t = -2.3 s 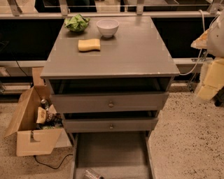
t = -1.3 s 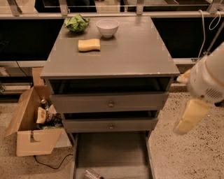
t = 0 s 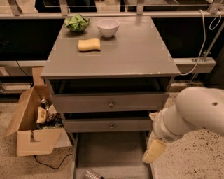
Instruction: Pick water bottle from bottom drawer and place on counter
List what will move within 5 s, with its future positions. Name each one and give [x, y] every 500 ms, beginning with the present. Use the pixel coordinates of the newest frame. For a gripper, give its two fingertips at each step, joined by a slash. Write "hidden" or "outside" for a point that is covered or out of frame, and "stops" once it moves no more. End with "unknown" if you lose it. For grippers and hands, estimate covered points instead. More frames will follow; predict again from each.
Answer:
robot gripper with yellow fingers: [145, 162]/[146, 154] [134, 166]/[134, 159] [123, 173]/[124, 166] [121, 173]/[121, 166] [116, 172]/[116, 166] [108, 177]/[109, 171] [105, 178]/[105, 174] [102, 178]/[103, 175] [98, 178]/[99, 176] [94, 178]/[96, 177] [93, 178]/[96, 177]

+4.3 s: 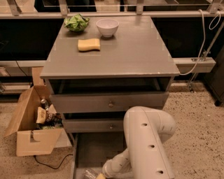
clear plastic water bottle: [98, 178] [98, 178] [98, 177] [97, 175] [96, 173] [95, 172] [95, 169] [96, 164] [96, 162] [93, 162] [93, 154]
robot gripper with yellow fingers: [95, 178]/[96, 177] [93, 178]/[96, 177] [92, 178]/[96, 174] [91, 178]/[97, 171] [91, 178]/[96, 168] [90, 177]/[96, 166] [90, 175]/[95, 163] [92, 170]/[95, 158] [91, 169]/[94, 156] [89, 168]/[91, 155] [90, 161]/[90, 147]

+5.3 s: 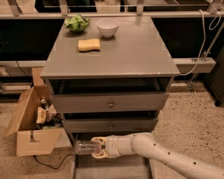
clear plastic water bottle: [95, 148] [95, 146] [96, 143] [99, 131] [106, 113] [108, 102] [111, 91] [116, 64] [117, 50] [118, 40] [120, 38]
robot gripper with yellow fingers: [92, 155]/[91, 140] [92, 154]/[92, 138] [93, 151]/[92, 136] [97, 140]/[96, 123] [103, 122]/[103, 104] [106, 111]/[105, 93] [109, 101]/[108, 82] [113, 75]/[114, 55] [113, 59]/[117, 41] [114, 48]/[119, 32] [115, 45]/[121, 31]

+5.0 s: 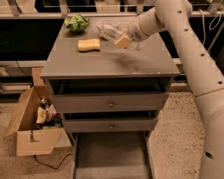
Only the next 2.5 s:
clear plastic water bottle: [120, 38] [125, 40] [127, 42] [128, 44] [129, 45] [130, 45]
robot gripper with yellow fingers: [115, 45]/[121, 31] [120, 46]/[126, 33] [121, 48]/[128, 35] [122, 51]/[129, 36] [122, 54]/[129, 35] [128, 50]/[134, 33]

